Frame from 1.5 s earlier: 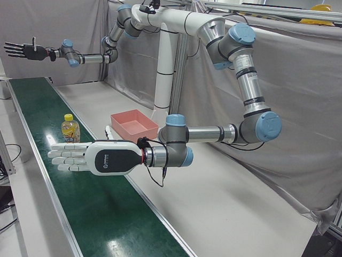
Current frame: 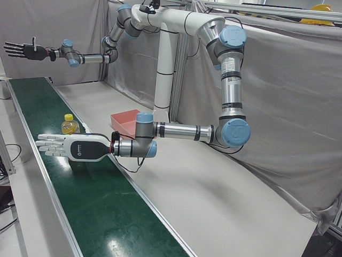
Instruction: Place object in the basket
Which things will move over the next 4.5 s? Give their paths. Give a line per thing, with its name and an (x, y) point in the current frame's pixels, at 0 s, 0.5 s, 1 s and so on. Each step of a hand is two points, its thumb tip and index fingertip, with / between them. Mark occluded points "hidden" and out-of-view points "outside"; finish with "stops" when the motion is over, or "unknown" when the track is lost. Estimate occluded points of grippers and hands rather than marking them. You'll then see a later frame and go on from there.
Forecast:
yellow-capped drink bottle: (72, 139) (72, 139) (72, 139) (76, 134) (85, 126) (100, 116) (115, 105) (122, 109) (126, 116) (127, 124)
right robot hand: (87, 128)/(38, 137) (84, 127)/(37, 135) (80, 126)/(37, 134) (81, 122)/(53, 127) (90, 115)/(70, 119) (104, 107)/(88, 110) (119, 98)/(106, 101) (126, 101)/(113, 105) (131, 103)/(113, 110) (133, 102)/(104, 111)

